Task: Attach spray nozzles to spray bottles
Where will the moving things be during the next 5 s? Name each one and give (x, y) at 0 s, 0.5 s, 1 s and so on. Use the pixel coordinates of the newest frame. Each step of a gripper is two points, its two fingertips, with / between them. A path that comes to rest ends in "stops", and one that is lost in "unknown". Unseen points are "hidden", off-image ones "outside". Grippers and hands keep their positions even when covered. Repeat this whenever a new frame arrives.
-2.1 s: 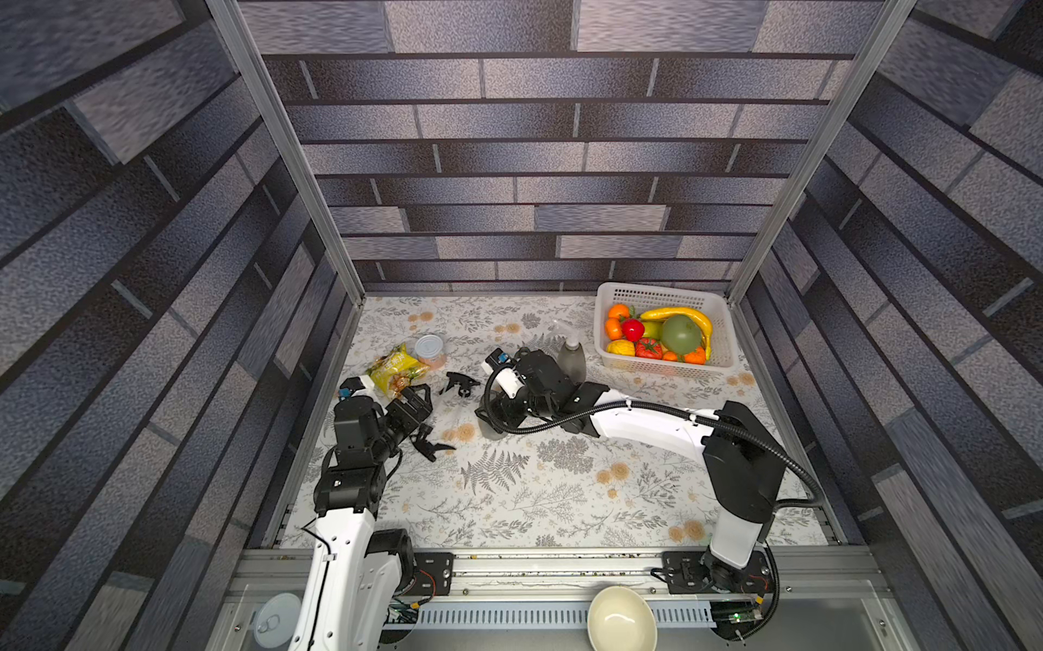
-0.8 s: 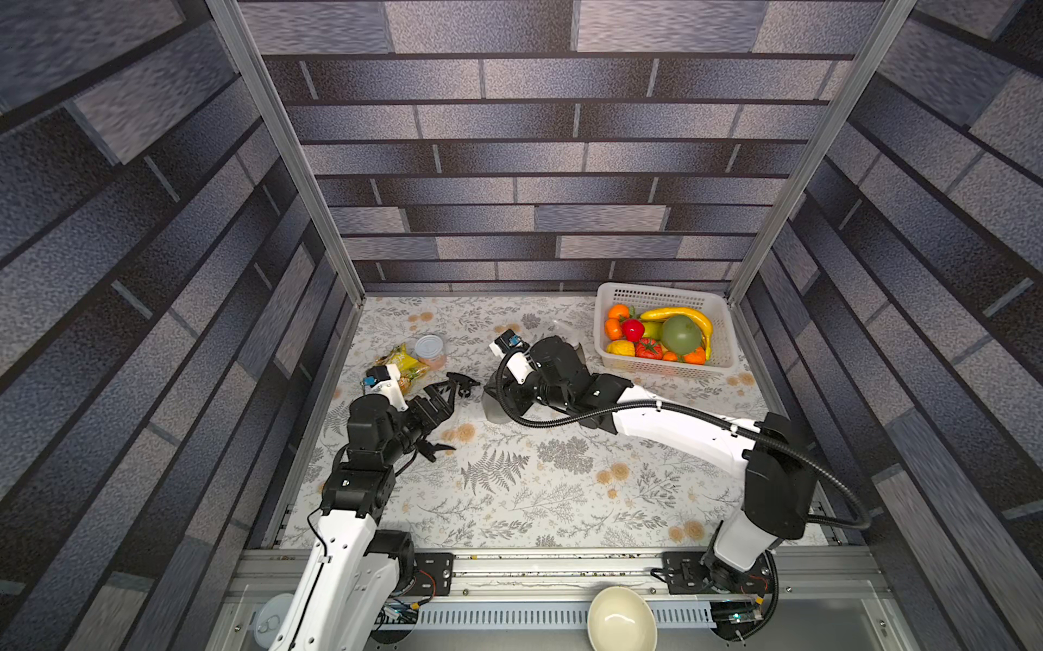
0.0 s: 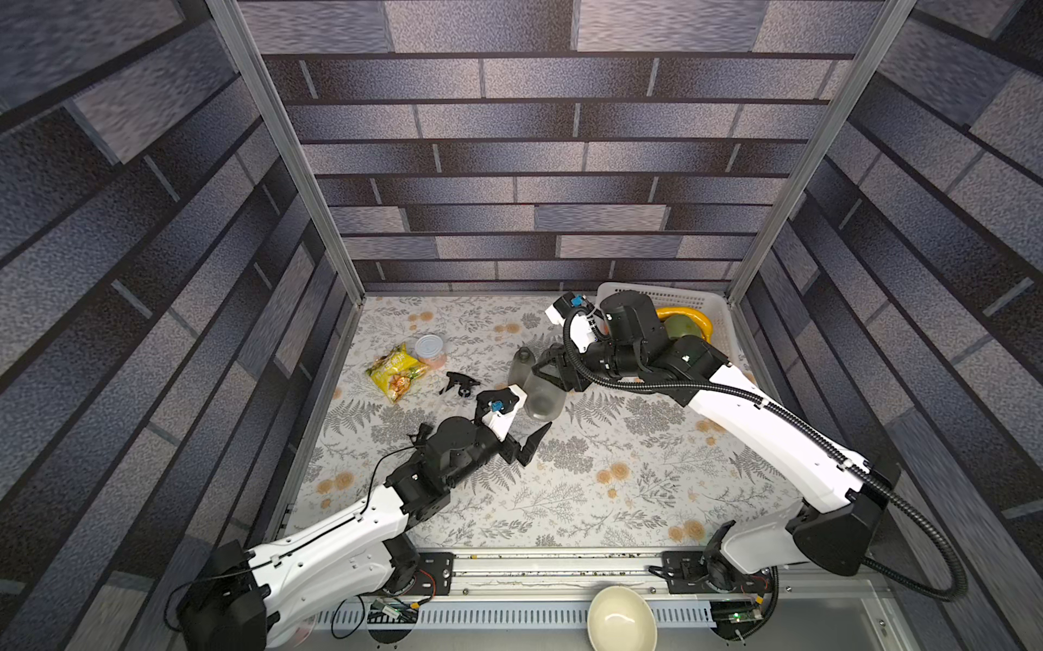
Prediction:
translucent grey spray bottle: (548, 389) (547, 387) (542, 385) (507, 371) (450, 353) (431, 353) (423, 354) (424, 354) (431, 353) (448, 354) (458, 360)
black spray nozzle: (461, 384) (461, 384) (461, 384) (461, 384) hidden hidden hidden hidden (493, 398) (529, 430) (526, 430)
robot's left gripper: (515, 391)/(549, 424) (522, 381)/(556, 416) (525, 382)/(554, 413) (505, 376)/(537, 401) (420, 363)/(465, 373) (416, 369)/(461, 379) (415, 370)/(460, 380) (416, 370)/(461, 380) (422, 368)/(467, 379) (442, 370)/(483, 383) (452, 376)/(491, 393)
robot's right gripper: (535, 369)/(549, 358) (535, 367)/(549, 357) (532, 366)/(545, 357) (535, 359)/(556, 348) (511, 385)/(525, 382) (443, 440)/(463, 428) (451, 420)/(469, 412) (471, 418)/(475, 417) (510, 424)/(512, 424) (566, 488)/(583, 479) (530, 429)/(544, 420)

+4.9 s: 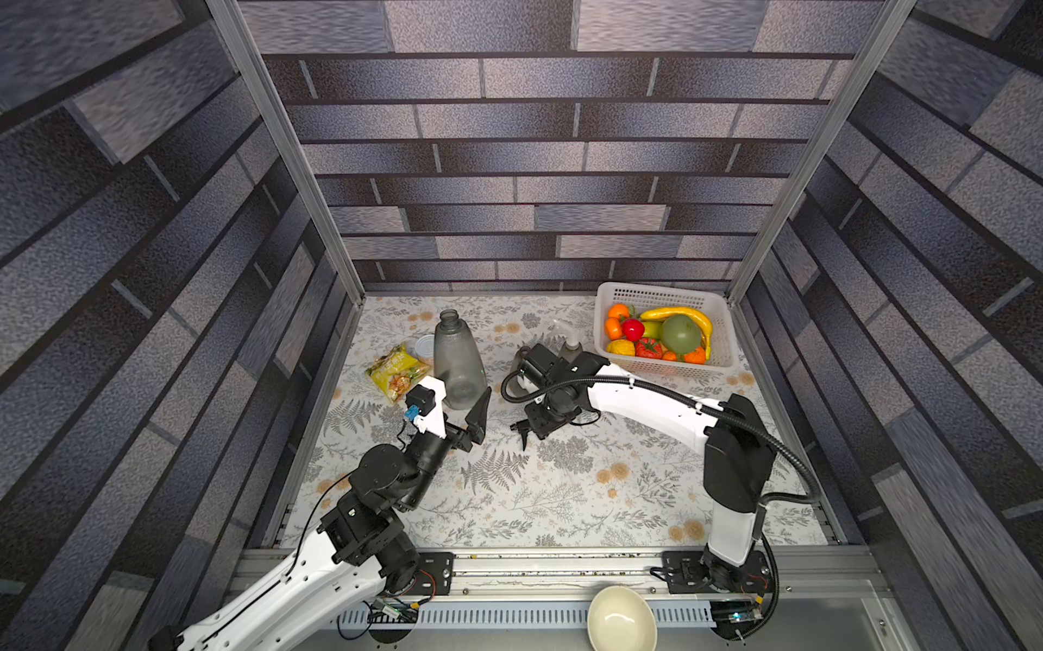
translucent grey spray bottle: (458, 360) (458, 363) (458, 365) (459, 367) (473, 374) (503, 384) (519, 388) (523, 388) stops
black spray nozzle: (526, 430) (524, 432) (523, 433) (525, 434) (535, 408) (563, 323) (570, 259) (551, 254) (529, 296) (523, 312) (521, 315)
robot's left gripper: (452, 375)/(491, 391) (451, 378)/(490, 395) (452, 379)/(491, 396) (453, 381)/(492, 398) (465, 384)/(502, 405) (499, 392)/(530, 421) (512, 393)/(541, 423) (514, 394)/(542, 424) (516, 390)/(544, 418) stops
robot's right gripper: (534, 430)/(548, 422) (532, 432)/(543, 424) (533, 434)/(545, 427) (533, 437)/(542, 432) (541, 419)/(551, 414) (573, 334)/(584, 328) (593, 252)/(604, 243) (558, 259)/(568, 251) (530, 324)/(538, 316) (526, 326)/(533, 320) (522, 331)/(529, 324)

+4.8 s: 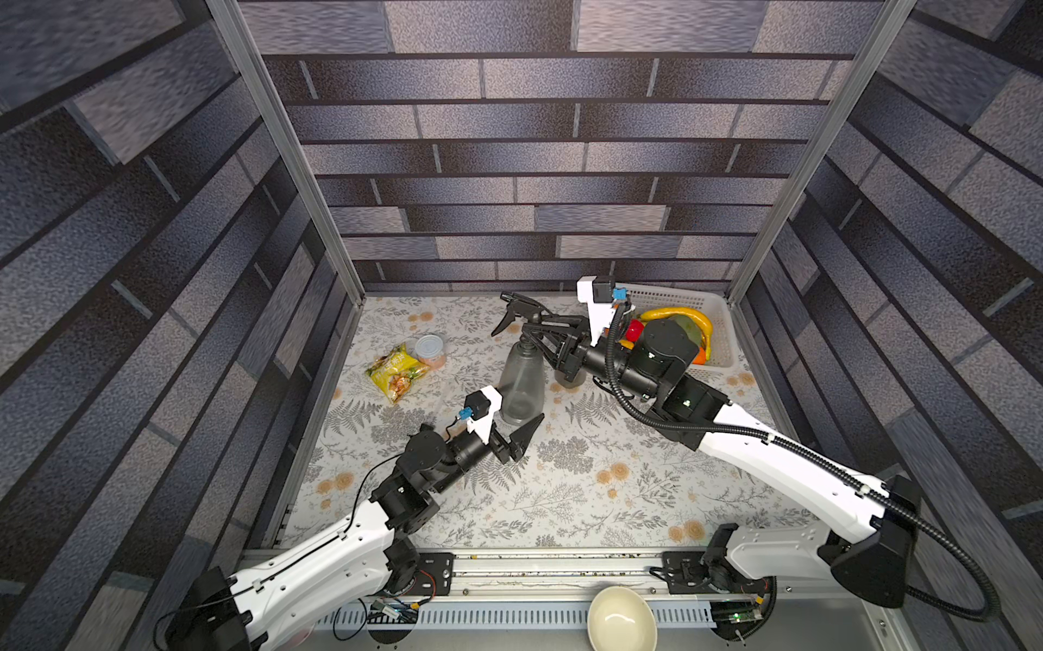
translucent grey spray bottle: (523, 381) (525, 381) (526, 382) (529, 379) (536, 376) (536, 369) (536, 368) (533, 361) stops
robot's left gripper: (513, 386)/(542, 414) (514, 387)/(542, 416) (516, 389)/(543, 418) (522, 385)/(549, 413) (530, 377)/(556, 407) (530, 370)/(557, 401) (530, 367)/(557, 400) (525, 360)/(554, 392) stops
robot's right gripper: (524, 327)/(531, 320) (521, 335)/(527, 328) (525, 337)/(532, 329) (523, 339)/(530, 330) (529, 337)/(539, 325) (527, 341)/(537, 326) (533, 347)/(545, 328) (542, 371)/(559, 348) (566, 346)/(589, 325) (531, 295)/(562, 283) (517, 305)/(532, 300)

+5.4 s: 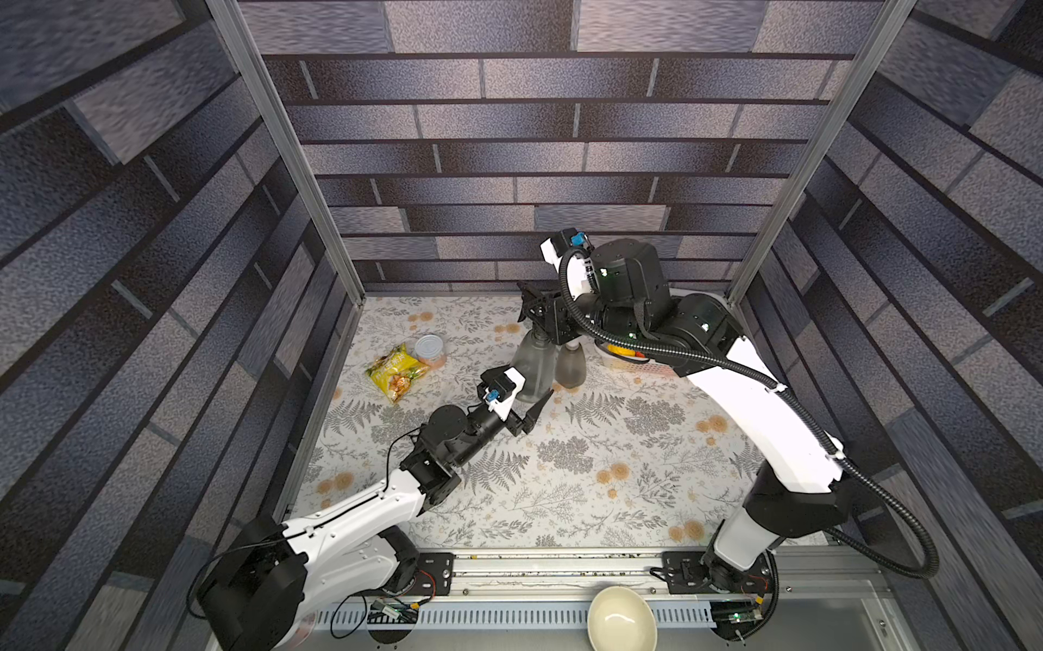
translucent grey spray bottle: (535, 360) (535, 367) (535, 374) (533, 379) (536, 382) (542, 378) (548, 374) (550, 371) (546, 366) (538, 359) (539, 361)
black spray nozzle: (535, 306) (535, 311) (536, 317) (532, 324) (535, 328) (545, 323) (555, 318) (559, 317) (557, 315) stops
robot's left gripper: (521, 362)/(550, 390) (526, 368)/(553, 397) (526, 377)/(553, 405) (526, 383)/(553, 411) (529, 389)/(554, 418) (530, 388)/(556, 416) (538, 384)/(565, 412) (538, 375)/(567, 403) (536, 367)/(565, 395) (528, 361)/(558, 388) (529, 361)/(559, 389)
robot's right gripper: (524, 308)/(533, 305) (524, 316)/(532, 311) (525, 325)/(533, 319) (521, 334)/(527, 328) (528, 343)/(532, 336) (535, 334)/(542, 329) (549, 325)/(563, 323) (542, 326)/(562, 322) (540, 332)/(566, 323) (553, 358)/(579, 342) (553, 349)/(584, 331)

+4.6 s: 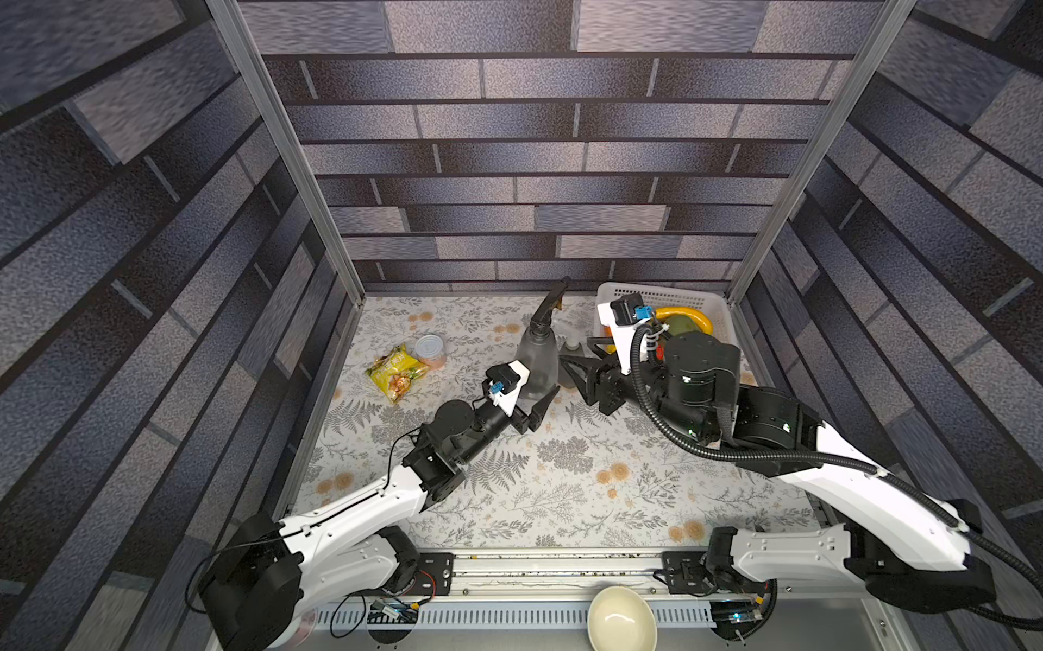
translucent grey spray bottle: (536, 358) (539, 361) (541, 365) (544, 371) (548, 373) (549, 377) (549, 380) (547, 374) (543, 361) stops
black spray nozzle: (549, 304) (552, 309) (556, 312) (563, 318) (564, 321) (563, 324) (561, 327) (557, 326) (551, 322) stops
robot's left gripper: (528, 360)/(558, 388) (531, 362)/(560, 390) (534, 364)/(562, 394) (541, 373)/(567, 405) (543, 375)/(568, 406) (545, 379)/(569, 411) (544, 384)/(567, 416) (539, 382)/(565, 412) (529, 373)/(559, 398) (529, 367)/(561, 390) (529, 365)/(561, 388)
robot's right gripper: (560, 358)/(586, 342) (550, 346)/(582, 329) (563, 338)/(602, 307) (580, 336)/(602, 299) (559, 333)/(562, 319) (553, 330)/(556, 323) (557, 339)/(560, 333) (549, 339)/(555, 333) (541, 329)/(550, 326) (543, 316)/(556, 315) (536, 313)/(553, 311)

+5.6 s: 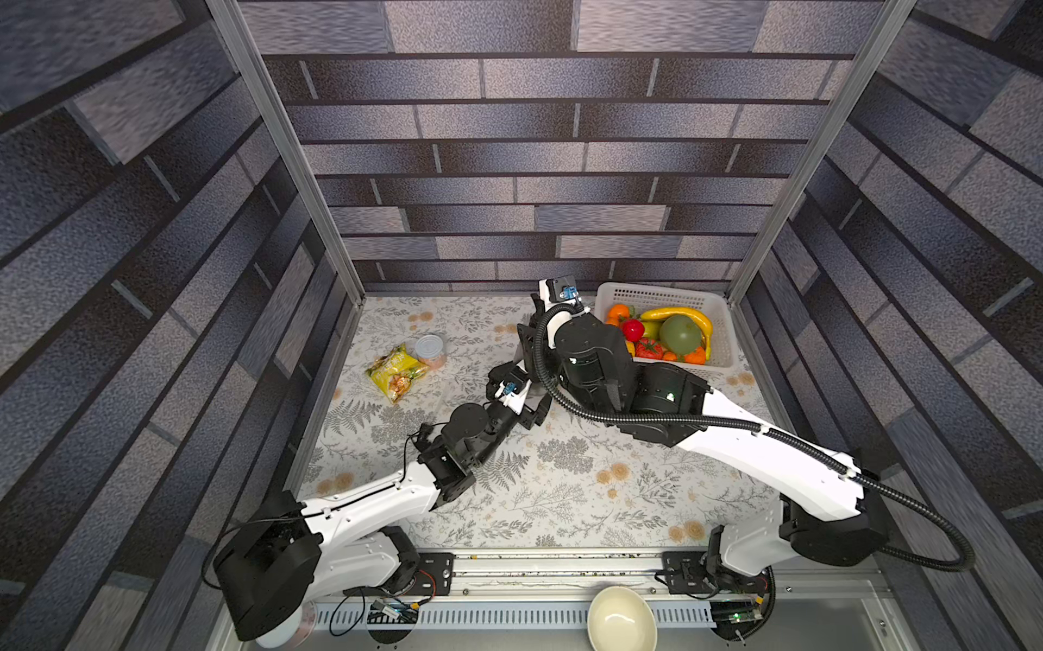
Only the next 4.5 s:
translucent grey spray bottle: (535, 353) (531, 352) (530, 354) (532, 359) (537, 367) (542, 373) (545, 378) (548, 383) stops
robot's left gripper: (525, 358)/(558, 381) (520, 357)/(552, 380) (520, 357)/(551, 381) (526, 363)/(556, 389) (532, 371)/(561, 398) (537, 374)/(564, 403) (541, 379)/(567, 410) (544, 387)/(568, 418) stops
robot's right gripper: (518, 326)/(545, 319) (522, 342)/(556, 327) (571, 345)/(589, 332) (555, 358)/(565, 346) (537, 341)/(550, 327) (537, 336)/(556, 319) (556, 338)/(577, 308) (537, 348)/(547, 322) (538, 344)/(541, 334) (549, 341)/(553, 332)

